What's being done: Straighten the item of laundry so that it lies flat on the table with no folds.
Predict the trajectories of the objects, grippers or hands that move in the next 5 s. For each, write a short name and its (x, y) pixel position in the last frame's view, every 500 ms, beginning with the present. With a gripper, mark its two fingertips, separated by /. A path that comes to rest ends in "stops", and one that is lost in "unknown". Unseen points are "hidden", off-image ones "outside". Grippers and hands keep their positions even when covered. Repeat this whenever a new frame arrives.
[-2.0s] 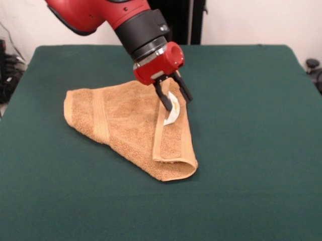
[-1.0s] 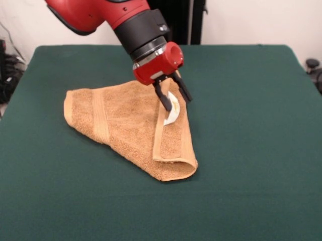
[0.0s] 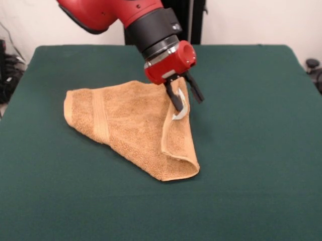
orange towel: (140, 123) (141, 123) (142, 123) (147, 123) (159, 125) (167, 128) (170, 130) stops
gripper: (205, 98)/(190, 104) (219, 101)/(204, 108) (222, 102)/(206, 108) (227, 102)/(210, 108) (251, 96)/(234, 102) (262, 94)/(245, 101) (224, 93)/(207, 92) (184, 73)/(168, 70) (122, 88)/(106, 84) (65, 99)/(50, 95) (76, 120)/(62, 120)

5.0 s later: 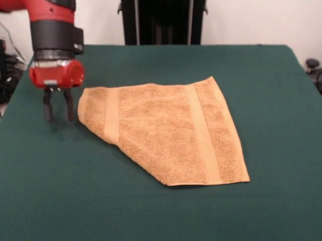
orange towel: (170, 130) (170, 130) (175, 130) stops
gripper: (76, 120)/(62, 120) (103, 125)/(91, 129) (138, 121)/(126, 128) (151, 117)/(139, 125) (162, 116)/(149, 125) (182, 117)/(167, 126) (146, 114)/(128, 122) (89, 111)/(73, 117) (99, 118)/(87, 125) (133, 119)/(121, 127) (142, 117)/(130, 127)

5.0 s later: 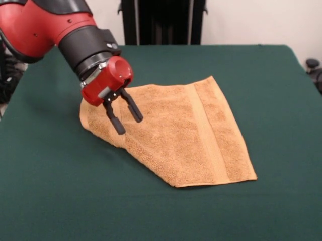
gripper: (142, 117)/(130, 127) (143, 114)/(129, 124) (139, 117)/(120, 125) (138, 113)/(121, 119) (130, 87)/(117, 93) (132, 74)/(120, 80) (120, 82)/(104, 87) (98, 87)/(81, 90) (86, 95)/(70, 99) (110, 104)/(97, 108) (127, 105)/(115, 111)

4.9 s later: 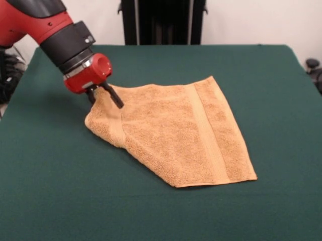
orange towel: (176, 130) (176, 130) (176, 130) (179, 129) (179, 127) (173, 124) (160, 122) (144, 118) (138, 118) (141, 116) (142, 108)
gripper: (126, 105)/(114, 111) (122, 108)/(122, 108) (121, 107)/(121, 107) (135, 94)/(135, 94) (135, 84)/(135, 84) (127, 84)/(127, 84) (124, 75)/(124, 75) (89, 68)/(89, 68) (115, 71)/(115, 71) (114, 67)/(114, 67) (117, 48)/(117, 48)

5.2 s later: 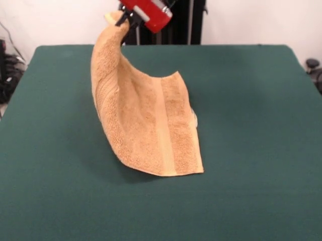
orange towel: (142, 104) (130, 99) (109, 91) (99, 88) (99, 88) (95, 99) (84, 110) (70, 114) (63, 113) (67, 112) (84, 108)
gripper: (116, 43)/(116, 43) (115, 29)/(115, 29) (93, 21)/(93, 21) (81, 8)/(81, 8) (92, 10)/(92, 10) (87, 21)/(87, 21) (113, 92)/(113, 92) (42, 83)/(42, 83) (29, 78)/(29, 78) (42, 73)/(42, 73) (105, 57)/(105, 57)

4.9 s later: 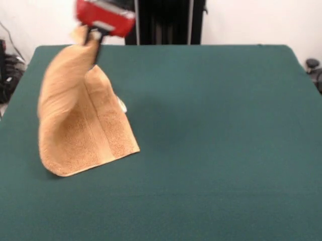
orange towel: (80, 111) (99, 96) (88, 86) (78, 114) (62, 119) (58, 116) (68, 111) (74, 97) (78, 80) (82, 44) (106, 39)
gripper: (93, 60)/(93, 60) (118, 38)/(118, 38) (78, 15)/(78, 15) (91, 72)/(91, 72) (46, 90)/(46, 90) (24, 78)/(24, 78) (67, 67)/(67, 67) (75, 37)/(75, 37) (65, 9)/(65, 9) outside outside

